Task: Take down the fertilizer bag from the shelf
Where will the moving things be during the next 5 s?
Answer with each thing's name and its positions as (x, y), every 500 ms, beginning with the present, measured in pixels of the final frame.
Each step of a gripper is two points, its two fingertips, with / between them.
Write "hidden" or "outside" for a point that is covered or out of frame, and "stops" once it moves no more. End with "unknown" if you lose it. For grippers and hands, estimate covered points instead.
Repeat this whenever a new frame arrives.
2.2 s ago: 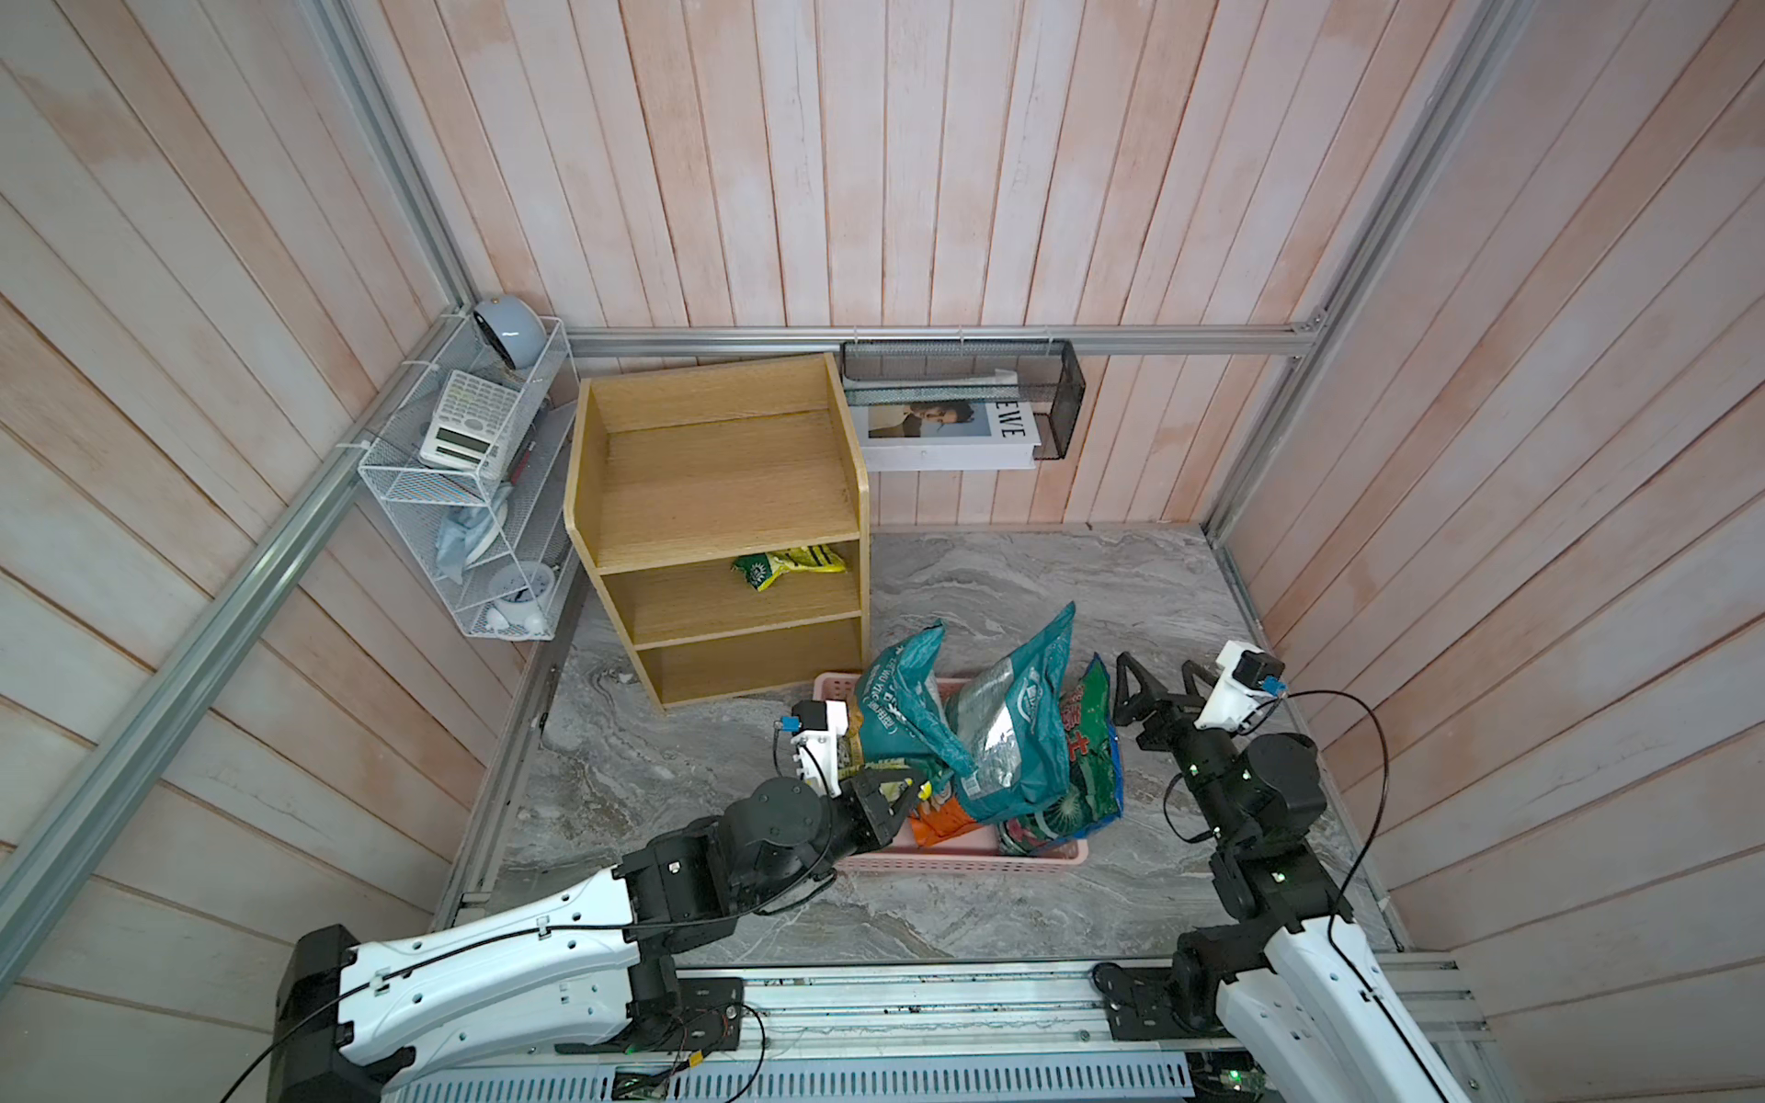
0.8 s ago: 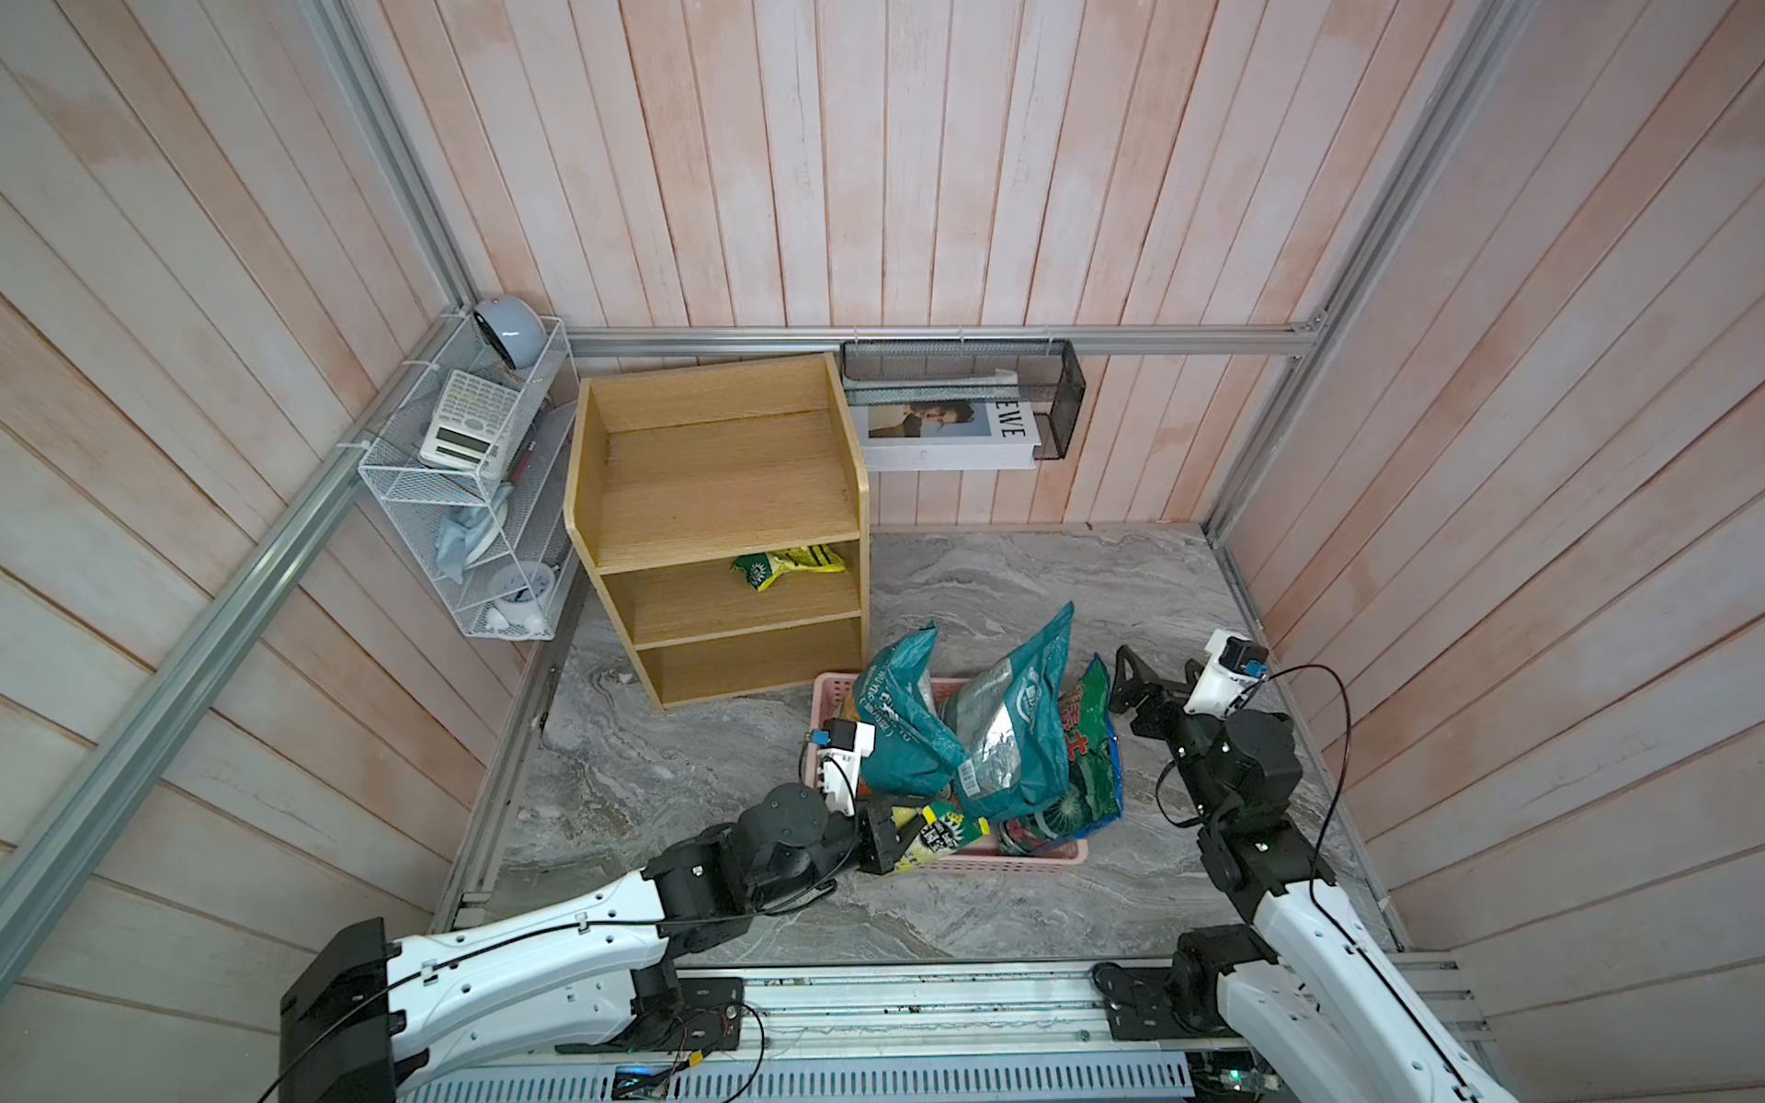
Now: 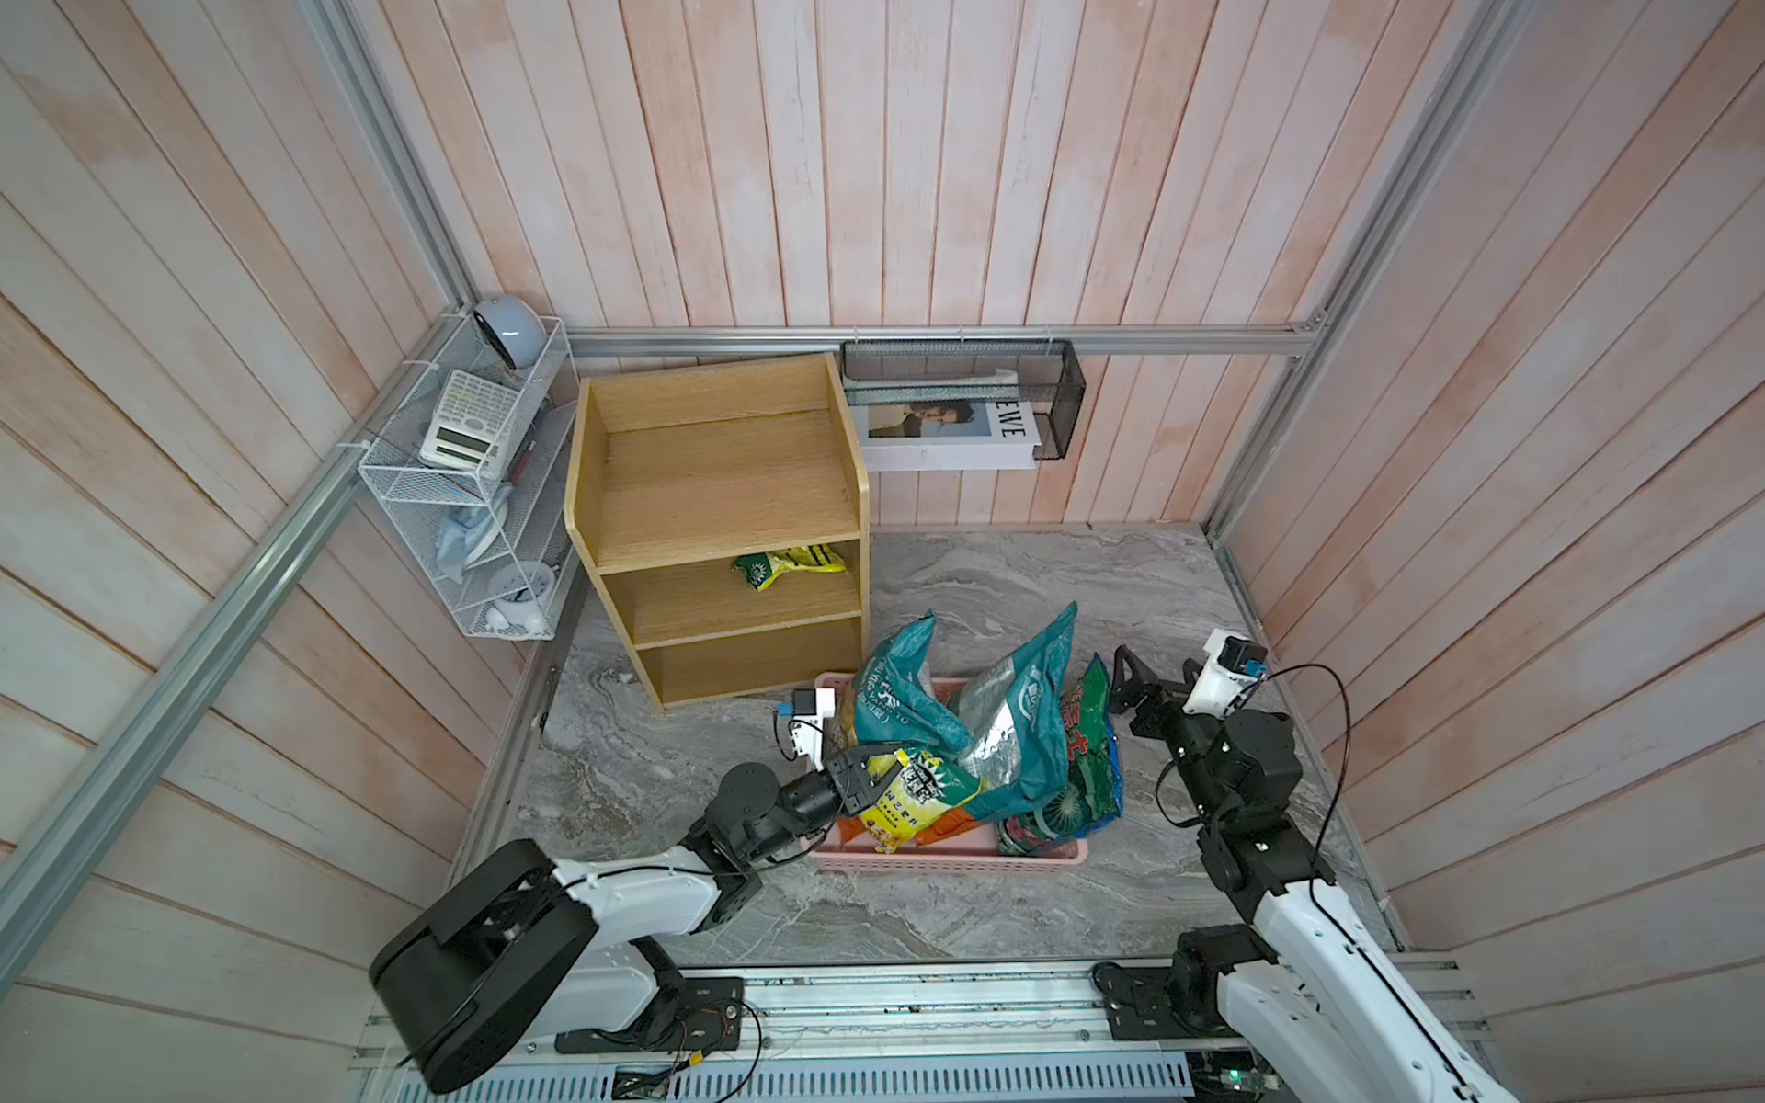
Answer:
small yellow-green fertilizer bag: (924, 797) (915, 801) (892, 809) (913, 820) (923, 822) (914, 824) (899, 833) stops
robot's left gripper: (910, 750)/(910, 750) (875, 765)/(875, 765) (861, 779)/(862, 779) (917, 783)/(917, 783) (930, 792)/(931, 791) (914, 783)/(924, 771) (793, 714)/(818, 695) (758, 659)/(777, 640) (777, 625)/(789, 605) (770, 611)/(777, 586) (765, 592)/(769, 567)

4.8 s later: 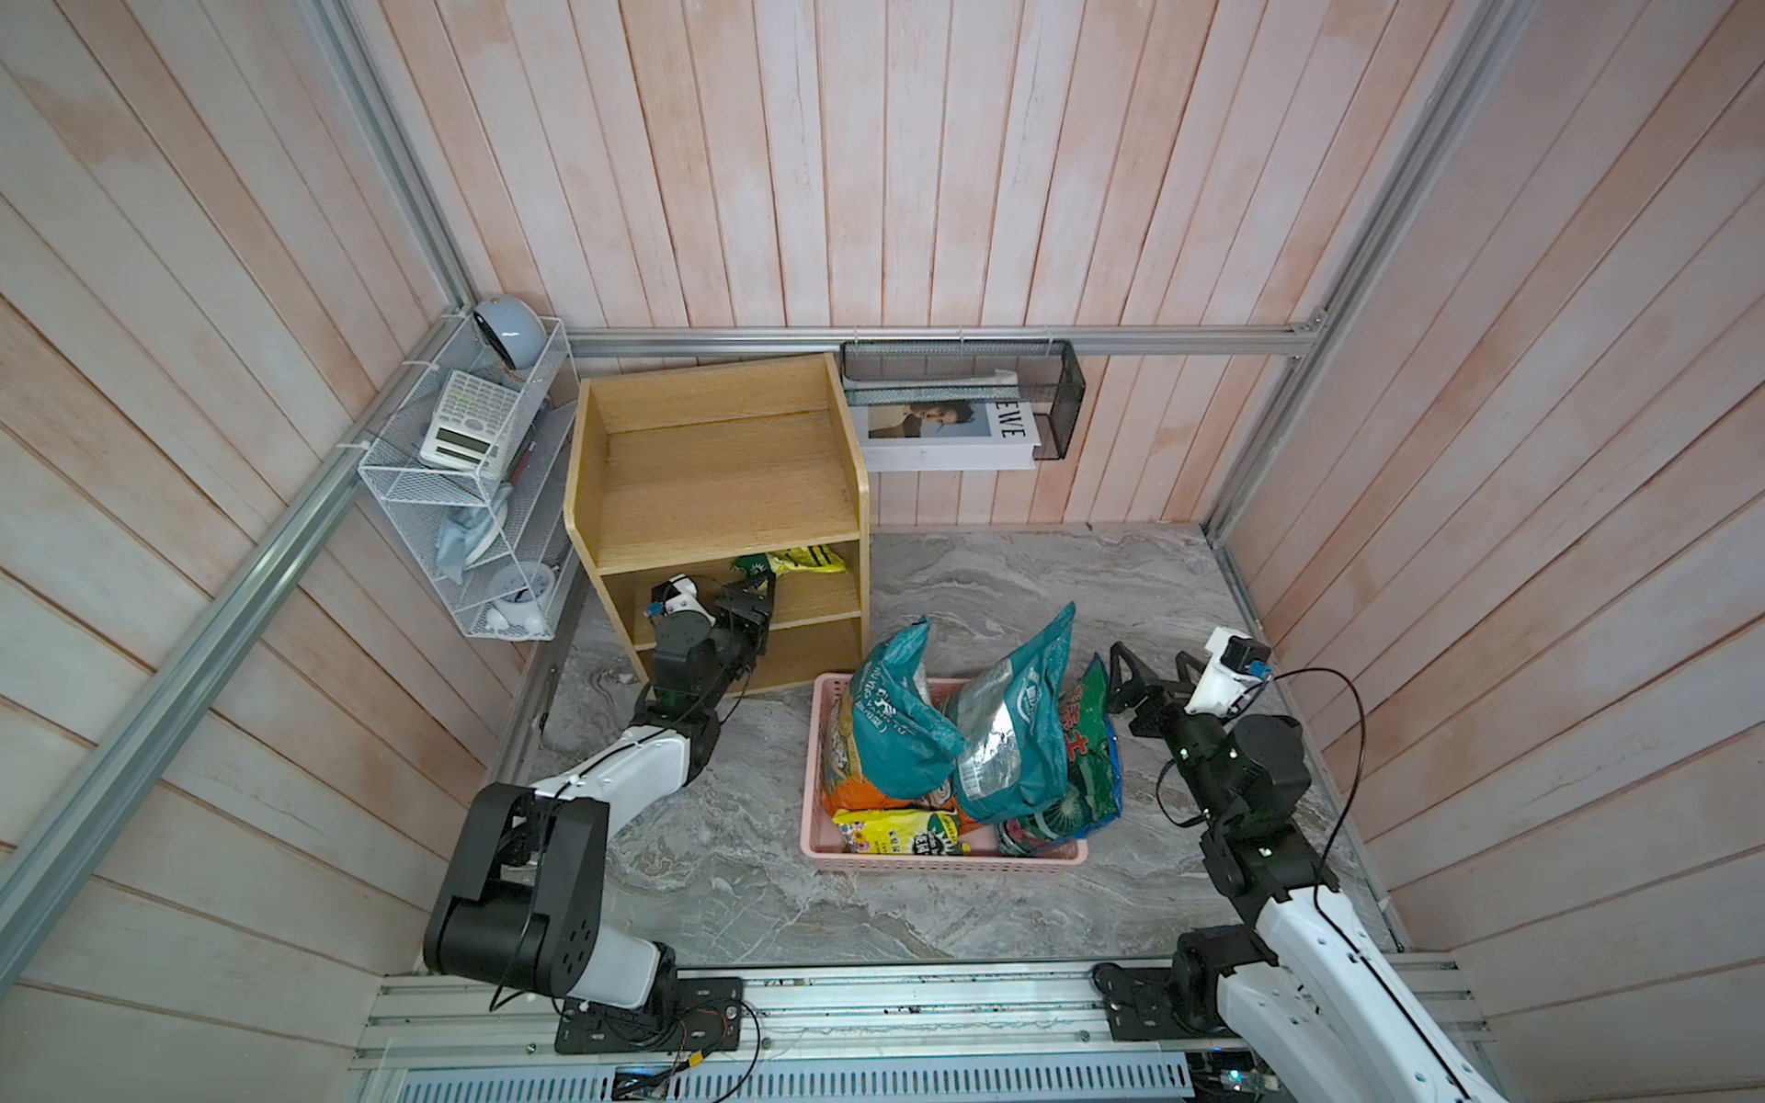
small yellow-green fertilizer bag: (789, 563) (787, 565) (761, 598) (799, 683) (848, 733) (857, 767) (855, 785) (843, 779) (846, 766) (844, 783) (835, 784)
robot's left gripper: (768, 599)/(773, 574) (756, 584)/(757, 581) (733, 586)/(733, 585) (777, 653)/(778, 653) (843, 702)/(844, 702) (852, 725)/(853, 725) (862, 744)/(863, 744) (831, 731)/(832, 732) (860, 721)/(861, 721) (850, 758)/(851, 759) (822, 725)/(861, 760)

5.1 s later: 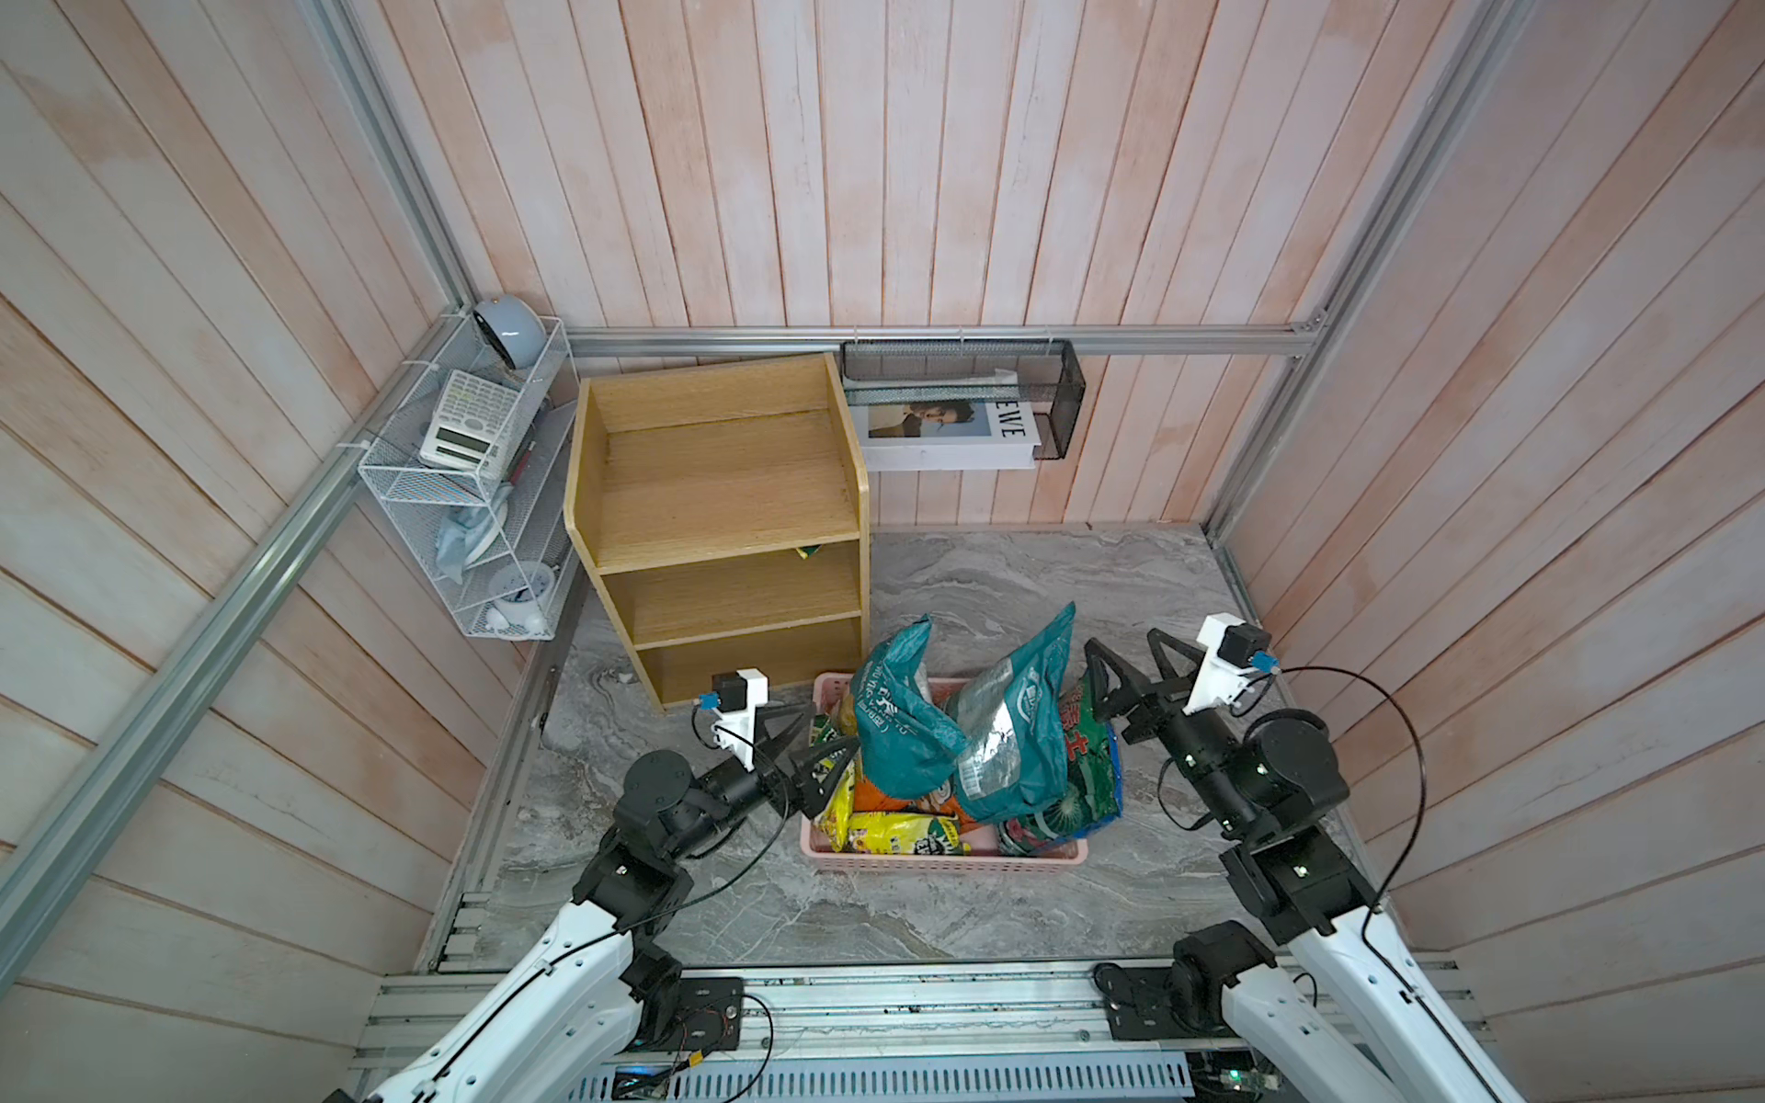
small yellow-green fertilizer bag: (800, 527) (800, 527) (800, 527) (803, 516) (803, 516) (803, 516) (803, 516) (800, 521) (802, 563) (833, 667) (917, 748)
robot's left gripper: (816, 707)/(858, 741) (773, 648)/(828, 644) (791, 623)/(829, 606) (797, 608)/(830, 588) (802, 587)/(818, 576) (807, 557)/(820, 543) (804, 557)/(815, 539) (806, 529)/(806, 529) (784, 576)/(784, 575) (811, 637)/(812, 637) (909, 739)/(909, 739)
robot's right gripper: (1089, 642)/(1149, 632) (1018, 694)/(1079, 656) (1068, 724)/(1137, 699) stops

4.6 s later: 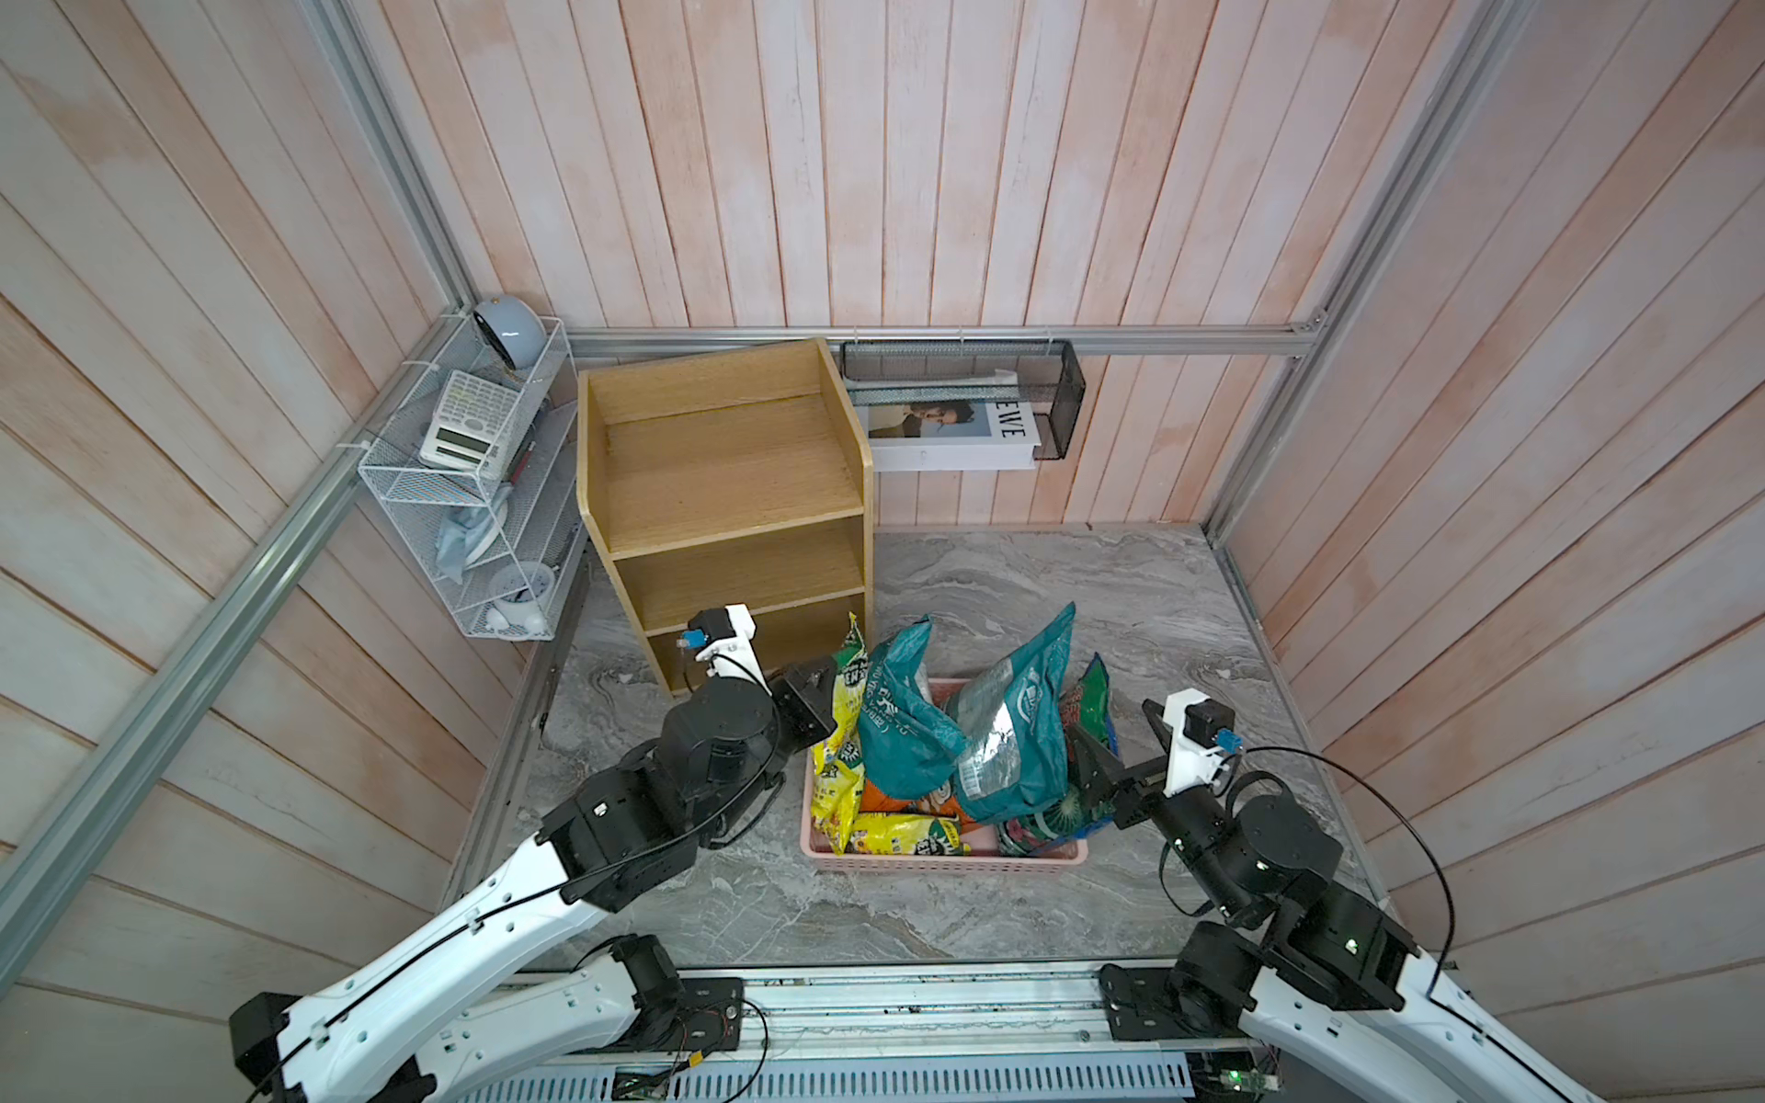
small yellow-green fertilizer bag: (841, 695) (945, 764) (1031, 818) (1040, 856) (1027, 837) (997, 813) (996, 811) (1012, 821) stops
teal bag: (905, 717) (902, 711) (902, 711) (900, 711) (894, 706) (873, 695) (878, 697) (887, 701) stops
large teal and silver bag: (1012, 728) (1012, 728) (1014, 726) (1020, 717) (1020, 704) (1018, 696) stops
robot's left gripper: (832, 663)/(832, 663) (942, 769)/(943, 769) (1051, 832)/(1052, 832) (1067, 814)/(1067, 814) (1041, 800)/(1042, 801) (981, 759)/(982, 759) (1009, 764)/(1010, 764) (1009, 757)/(1066, 780) (1028, 777)/(1028, 777) (1007, 857)/(1008, 858) (1026, 856)/(1027, 856)

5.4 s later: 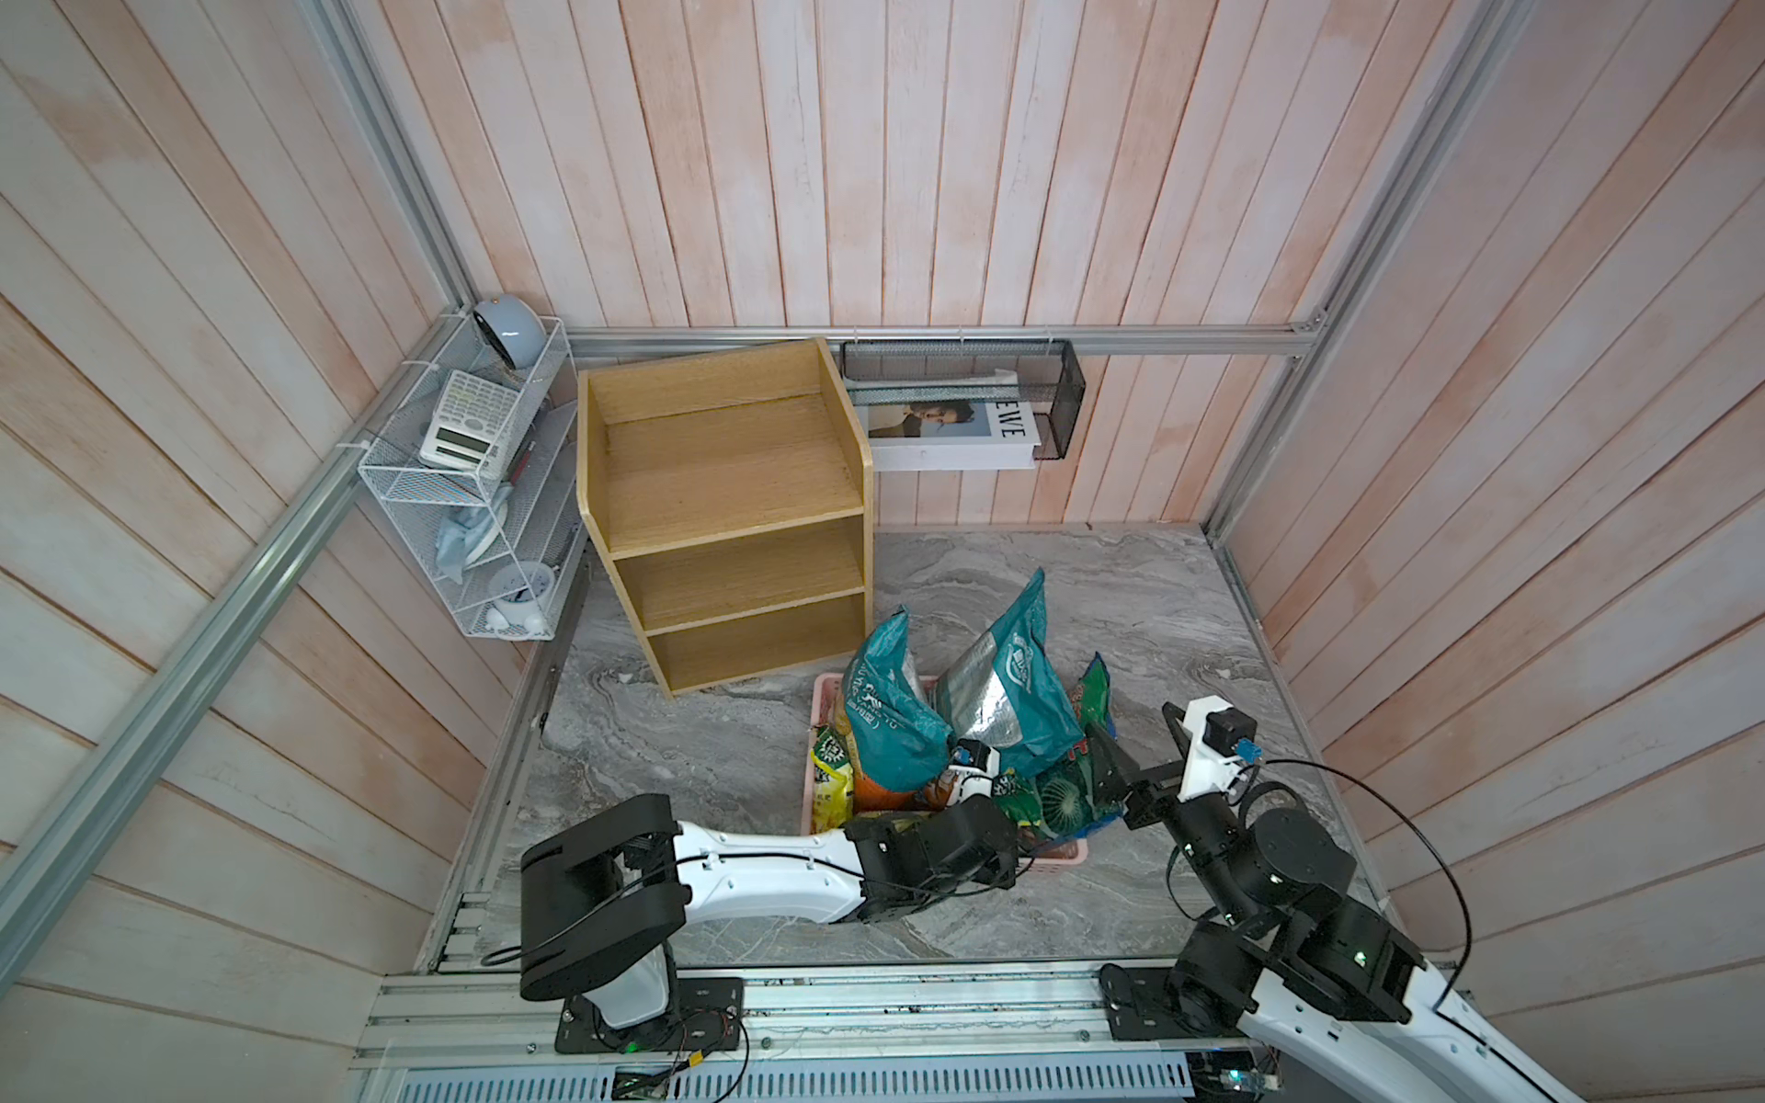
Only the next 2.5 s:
dark green and blue bag: (1084, 761) (1070, 728) stops
robot's left gripper: (1011, 828)/(1011, 829) (1005, 796)/(1006, 796) (975, 777)/(1048, 806) (717, 664)/(802, 659) (580, 774)/(649, 733) (580, 713)/(650, 677)
robot's right gripper: (1089, 724)/(1163, 706) (1089, 724)/(1163, 706) (1087, 720)/(1163, 703) (1215, 653)/(1307, 689) (1156, 701)/(1229, 720) (1145, 685)/(1217, 704)

